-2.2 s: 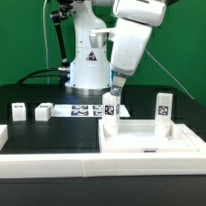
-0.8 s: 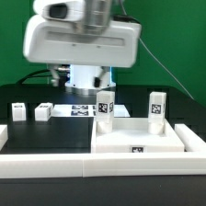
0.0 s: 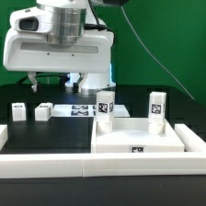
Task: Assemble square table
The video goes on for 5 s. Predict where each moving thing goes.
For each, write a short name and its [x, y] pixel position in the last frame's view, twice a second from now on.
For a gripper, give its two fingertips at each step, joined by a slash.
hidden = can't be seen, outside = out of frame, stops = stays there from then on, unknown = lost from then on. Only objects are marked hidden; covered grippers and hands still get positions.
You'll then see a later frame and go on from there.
white table leg: [44, 112] [44, 112] [44, 112] [44, 112] [44, 112] [44, 112] [44, 112] [44, 112] [47, 111] [53, 101] [57, 92]
gripper: [39, 92]/[71, 92] [31, 97]/[61, 97] [29, 98]/[58, 98] [30, 100]/[57, 99] [30, 106]/[56, 104] [30, 111]/[56, 110] [30, 113]/[56, 112] [34, 114]/[54, 114] [40, 115]/[51, 114] [47, 103]/[60, 102] [48, 94]/[61, 93]

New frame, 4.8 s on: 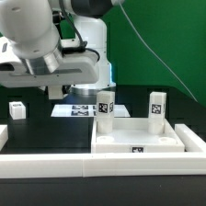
white table leg: [57, 91] [56, 92] [57, 89] [62, 91] [65, 95] [78, 96] [89, 97] [96, 99] [120, 102] [137, 104] [151, 107]
gripper: [49, 93]/[62, 92] [50, 92]/[63, 91] [50, 86]/[64, 85] [54, 87]/[69, 87] [57, 87]/[73, 88] [81, 87]/[98, 87] [84, 88]/[100, 89] [89, 88]/[106, 89] [115, 91]/[132, 91] [117, 91]/[134, 92] [155, 97]/[172, 96]

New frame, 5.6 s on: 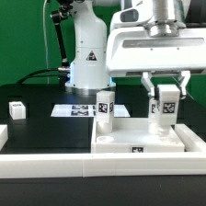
white table leg: [168, 109] [178, 113] [173, 111] [170, 111] [173, 115] [175, 119] [176, 122] stops
gripper: [163, 98]/[180, 98] [173, 102]/[189, 102] [164, 99]/[180, 99] [161, 99]/[177, 99] [167, 104]/[183, 104] [168, 109]/[183, 109] [170, 112]/[186, 112] [163, 114]/[192, 114] [160, 114]/[194, 114] [161, 107]/[196, 106] [158, 110]/[192, 108]

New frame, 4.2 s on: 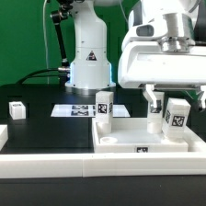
white square tabletop: [137, 135] [137, 135] [137, 135] [137, 135] [137, 135] [139, 136] [143, 137] [146, 138] stops
white table leg: [104, 109] [104, 109] [104, 109] [104, 109] [104, 109] [106, 110] [109, 111] [112, 112] stops
white table leg: [155, 109] [155, 109] [155, 109] [155, 109] [155, 109] [157, 110] [160, 111] [164, 112] stops
white table leg: [176, 122] [176, 122] [176, 122] [176, 122] [174, 121] [176, 122] [179, 122] [183, 123] [186, 124] stops
gripper: [161, 108]/[196, 108] [159, 109]/[194, 108] [157, 110]/[192, 108] [157, 111]/[193, 109] [167, 110]/[183, 109] [168, 110]/[185, 110] [173, 110]/[188, 111] [180, 110]/[190, 111] [182, 110]/[192, 113] [175, 109]/[203, 113] [170, 108]/outside

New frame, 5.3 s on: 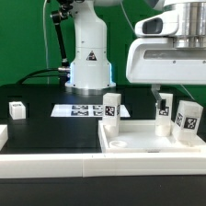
gripper: [166, 110]/outside [168, 112]/[204, 112] [178, 112]/[194, 112] [176, 112]/[194, 113] [176, 112]/[192, 114] [180, 112]/[190, 115] [180, 112]/[190, 115] [176, 111]/[204, 116] [172, 112]/outside [169, 113]/outside [169, 113]/[199, 112]

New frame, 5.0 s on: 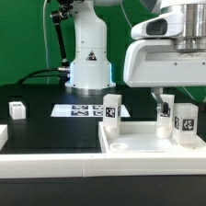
gripper: [169, 113]/[199, 112] [176, 113]/[193, 112] [174, 113]/[192, 113] [177, 112]/[191, 115] [182, 112]/[190, 116] [182, 112]/[190, 117] [172, 110]/[200, 115] [168, 112]/outside [167, 114]/outside [170, 115]/[201, 114] [176, 115]/[194, 115]

